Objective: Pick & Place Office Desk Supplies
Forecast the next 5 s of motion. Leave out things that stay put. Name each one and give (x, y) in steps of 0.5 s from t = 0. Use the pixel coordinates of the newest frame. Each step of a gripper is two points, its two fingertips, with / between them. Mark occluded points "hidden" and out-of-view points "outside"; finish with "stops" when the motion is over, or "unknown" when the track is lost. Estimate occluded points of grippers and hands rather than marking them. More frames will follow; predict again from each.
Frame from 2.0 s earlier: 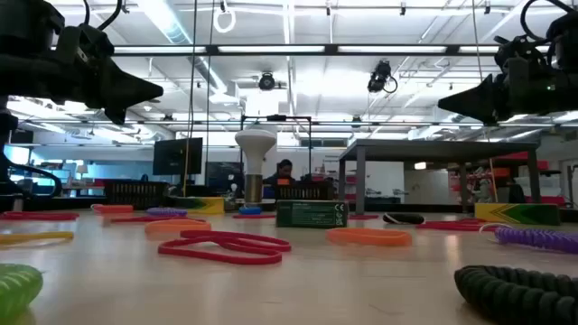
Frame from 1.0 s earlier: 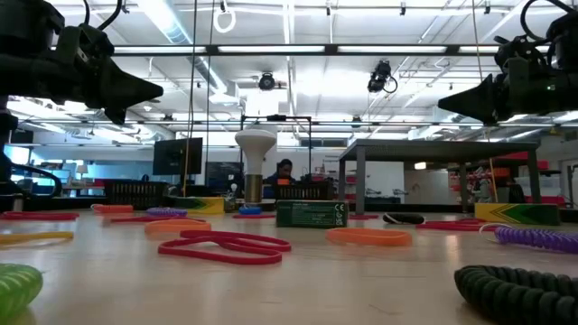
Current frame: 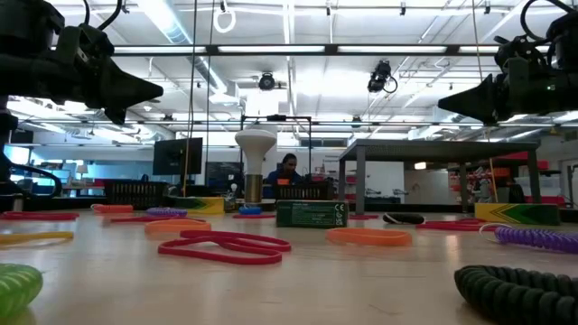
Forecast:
robot's right gripper: (439, 105)/(439, 106) (439, 105)/(439, 106) (439, 106)/(439, 106) (442, 73)/(441, 75) (433, 53)/(433, 54) (411, 74)/(411, 74) (457, 53)/(457, 53) outside outside outside outside

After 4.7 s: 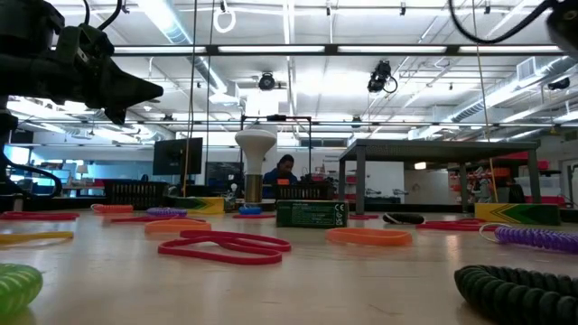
black plastic basket: hidden hidden (527, 140) (484, 195) (478, 199) (475, 198) (445, 147) (414, 81) (445, 106) (468, 122) (471, 124)
robot's right gripper: outside outside (486, 113)/(486, 113) (461, 175)/(457, 171) (493, 142)/(488, 137) (494, 193)/(486, 185) (458, 144)/(457, 143) (405, 73)/(405, 73) (464, 105)/(463, 105) (486, 117)/(486, 117) (486, 121)/(486, 121)

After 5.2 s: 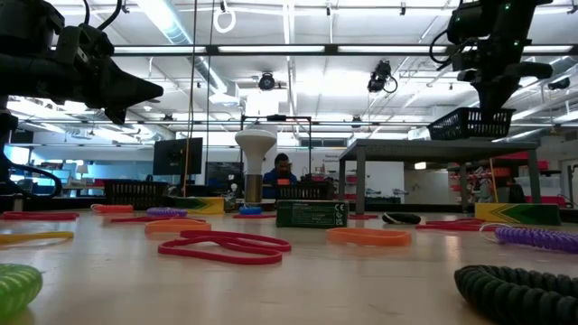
robot's right gripper: (486, 121)/(486, 121) (494, 135)/(494, 135) (493, 128)/(492, 128) (492, 122)/(491, 122) (492, 124)/(491, 124) (497, 132)/(492, 130) (500, 129)/(493, 127) (481, 105)/(480, 103) (435, 120)/(436, 120) (430, 132)/(430, 132) (426, 117)/(426, 117)

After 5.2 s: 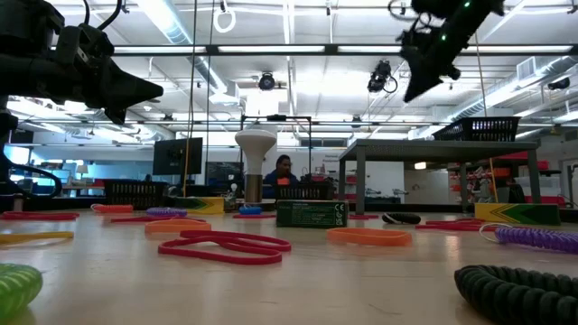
black plastic basket: (303, 195) (303, 195) (303, 195) (303, 195) (303, 195) (303, 195) (295, 182) (292, 142) (318, 162) (328, 165) (328, 168)
small green box: (312, 214) (312, 214) (312, 214) (312, 214) (312, 214) (312, 214) (312, 214) (312, 214) (323, 215) (327, 215) (328, 215)
robot's left gripper: (162, 92)/(161, 91) (163, 80)/(162, 80) (166, 99)/(166, 99) (209, 116)/(209, 116) (264, 152)/(264, 152) (287, 176)/(286, 182) (277, 181)/(276, 182) (255, 116)/(255, 115) (290, 162)/(291, 162) (305, 154)/(306, 154) (297, 141)/(299, 139)
robot's right gripper: (403, 100)/(403, 100) (369, 68)/(369, 68) (370, 83)/(370, 83) (370, 86)/(370, 87) (371, 88)/(372, 88) (372, 88)/(372, 88) (374, 91)/(374, 91) (374, 90)/(374, 91) (375, 85)/(375, 86) stops

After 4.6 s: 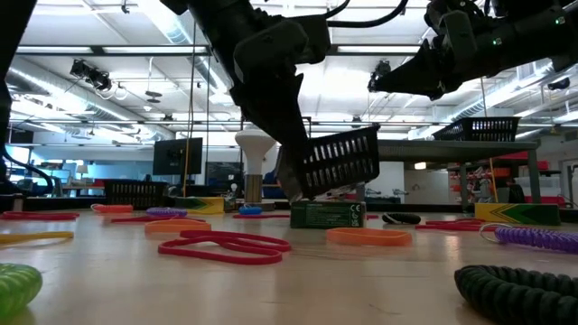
black plastic basket: (329, 164) (328, 168) (328, 172) (328, 172) (328, 172) (328, 156) (340, 115) (388, 79) (412, 116) (423, 123) (426, 125)
robot's left gripper: (305, 155)/(306, 154) (291, 115)/(291, 112) (249, 89)/(247, 85) (213, 98)/(212, 94) (213, 106)/(212, 103) stops
robot's right gripper: (375, 85)/(375, 86) (375, 85)/(375, 85) (366, 83)/(366, 83) (335, 101)/(336, 102) (332, 131)/(334, 132) (328, 162)/(329, 161) (336, 57)/(336, 58) (399, 70)/(399, 70) (421, 103)/(420, 103) (430, 116)/(429, 116) (435, 118)/(434, 118)

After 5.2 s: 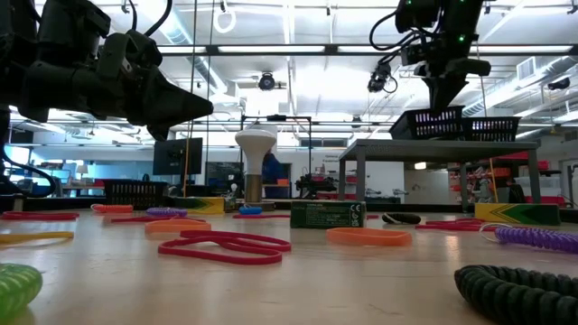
robot's left gripper: (212, 108)/(211, 105) (212, 108)/(211, 105) (212, 108)/(211, 105) (212, 108)/(211, 105) (212, 108)/(211, 105) (212, 108)/(211, 105) (212, 108)/(211, 105) (213, 108)/(212, 105) (217, 102)/(217, 102) (205, 99)/(205, 98) (159, 138)/(161, 138)
robot's right gripper: (435, 118)/(434, 118) (437, 118)/(434, 117) (430, 108)/(428, 107) (437, 108)/(438, 108) (433, 127)/(433, 126) (442, 127)/(442, 127) (445, 127)/(445, 127) (421, 99)/(421, 99) (348, 67)/(348, 68) (347, 64)/(347, 65) (355, 90)/(355, 90)

